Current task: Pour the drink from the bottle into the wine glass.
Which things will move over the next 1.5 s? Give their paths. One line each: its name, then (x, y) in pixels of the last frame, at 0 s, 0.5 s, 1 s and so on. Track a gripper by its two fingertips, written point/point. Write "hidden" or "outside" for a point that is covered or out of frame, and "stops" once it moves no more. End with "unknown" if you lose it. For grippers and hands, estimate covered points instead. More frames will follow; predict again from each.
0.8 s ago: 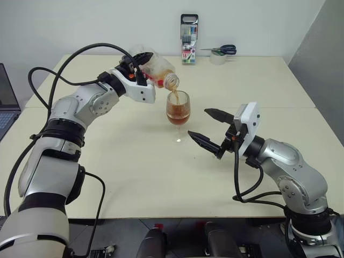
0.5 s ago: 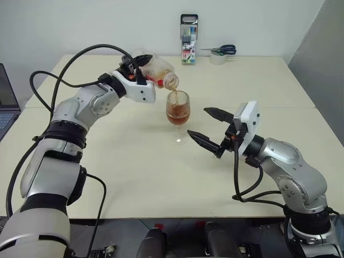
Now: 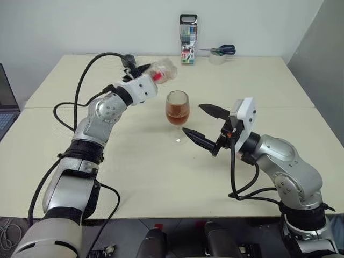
clear plastic drink bottle: (155, 74) (120, 103) (118, 108) (116, 113)
left gripper: (151, 64)/(152, 82) (107, 103)/(130, 108) (105, 108)/(132, 112) (103, 113)/(134, 117)
right gripper: (198, 105)/(182, 128) (185, 113)/(171, 138) stops

